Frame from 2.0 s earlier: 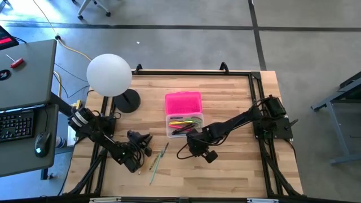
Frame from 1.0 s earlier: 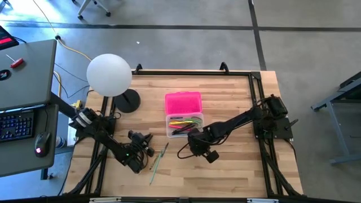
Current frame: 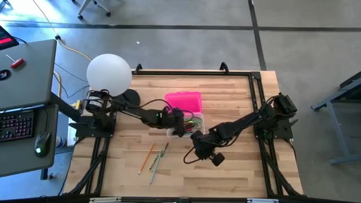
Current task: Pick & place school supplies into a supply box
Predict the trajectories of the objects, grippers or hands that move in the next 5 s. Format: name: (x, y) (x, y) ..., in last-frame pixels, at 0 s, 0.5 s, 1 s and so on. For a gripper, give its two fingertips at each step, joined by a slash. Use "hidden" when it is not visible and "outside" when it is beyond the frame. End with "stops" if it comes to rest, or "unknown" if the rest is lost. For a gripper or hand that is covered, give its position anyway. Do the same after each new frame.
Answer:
robot's left gripper: (181, 120)/(183, 122) (183, 123)/(185, 126) (165, 134)/(167, 136) (151, 151)/(153, 152) (151, 148)/(152, 148) (153, 145)/(154, 146) (157, 145)/(159, 147) (152, 137)/(154, 138) (158, 134)/(160, 136) stops
robot's right gripper: (201, 155)/(200, 154) (201, 155)/(200, 154) (201, 155)/(201, 154) (201, 155)/(201, 154) (200, 155)/(199, 155) (181, 162)/(180, 162) (172, 161)/(169, 158) (169, 161)/(166, 158) (164, 156)/(162, 153) (167, 152)/(165, 149) (169, 155)/(168, 154)

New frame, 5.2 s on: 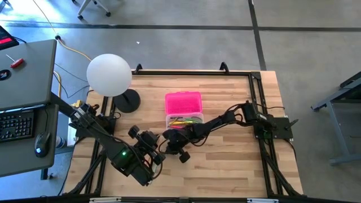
supply box with pink lid: (184, 114) (184, 114) (184, 113) (188, 104) stops
short olive pencil: (174, 121) (174, 121) (174, 120) (176, 111) hidden (176, 110) stops
robot's right gripper: (168, 154)/(167, 154) (168, 156)/(168, 155) (183, 133)/(183, 133) (180, 126)/(180, 125) (180, 115)/(180, 115) (181, 117)/(181, 114) (170, 145)/(169, 141) (165, 165)/(162, 162) (160, 162)/(158, 159) (162, 158)/(160, 155) (165, 160)/(162, 157)

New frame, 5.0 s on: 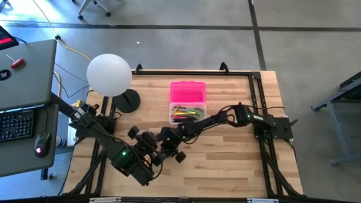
teal pencil: hidden hidden (156, 168) (163, 162) (184, 127) (189, 114) (186, 112) stops
robot's left gripper: (157, 136)/(158, 138) (157, 136)/(158, 138) (157, 136)/(159, 138) (157, 137)/(158, 138) (157, 136)/(158, 138) (158, 135)/(160, 136) (159, 136)/(160, 138) (159, 136)/(160, 138) (157, 135)/(159, 137) (153, 141)/(154, 143) (142, 148)/(144, 150)
robot's right gripper: (165, 160)/(162, 157) (169, 162)/(167, 160) (168, 162)/(167, 162) (174, 160)/(173, 160) (189, 125)/(189, 125) (198, 113)/(198, 113) (194, 113)/(194, 113) (189, 117)/(189, 114) (172, 146)/(171, 142) (161, 157)/(159, 153) (161, 152)/(159, 148)

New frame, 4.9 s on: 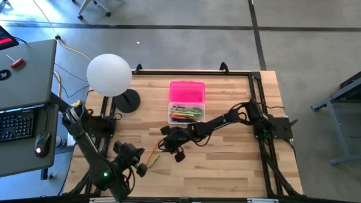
orange pencil: (151, 155) (151, 155) (151, 154) (151, 154) (150, 153) (161, 142) (187, 105) (187, 108) stops
robot's left gripper: (143, 149)/(145, 150) (141, 144)/(142, 145) (140, 143)/(142, 144) (140, 143)/(141, 144) (140, 143)/(141, 144) (140, 143)/(142, 144) (141, 144)/(143, 145) (143, 144)/(144, 145) (143, 144)/(145, 145) (143, 144)/(144, 145) (146, 157)/(148, 158)
robot's right gripper: (161, 152)/(160, 148) (159, 148)/(157, 145) (155, 148)/(153, 145) (161, 148)/(159, 146) (160, 149)/(159, 149) (166, 139)/(166, 139) (191, 108)/(191, 108) (197, 110)/(197, 110) (194, 110)/(194, 109) (188, 115)/(188, 111) (182, 129)/(181, 125)

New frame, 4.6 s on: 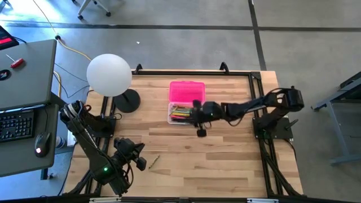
robot's left gripper: (143, 144)/(144, 145) (149, 160)/(150, 161) (154, 156)/(155, 157) (158, 156)/(159, 157) (155, 147)/(156, 149) (154, 148)/(155, 149) (154, 146)/(156, 148) (155, 147)/(158, 151) (157, 158)/(159, 162) (157, 159)/(160, 162) (158, 153)/(160, 157)

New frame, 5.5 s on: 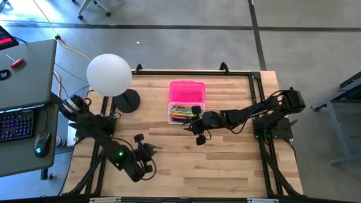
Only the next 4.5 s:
short patterned pencil: (156, 147) (159, 135) (155, 131) (153, 129) (152, 127) hidden hidden (165, 119) stops
robot's left gripper: (156, 148)/(157, 152) (158, 139)/(160, 143) (154, 131)/(155, 136) (153, 132)/(155, 137) (154, 132)/(155, 136) (154, 131)/(156, 136) (154, 132)/(156, 136) (144, 128)/(146, 132) (147, 122)/(150, 125) (163, 116)/(164, 120)
robot's right gripper: (183, 129)/(183, 125) (171, 132)/(171, 129) (157, 129)/(158, 126) (158, 127)/(159, 124) (161, 115)/(162, 112) (163, 116)/(164, 113) (164, 115)/(165, 112) (182, 99)/(183, 96) (208, 85)/(210, 82) (221, 101)/(223, 98)

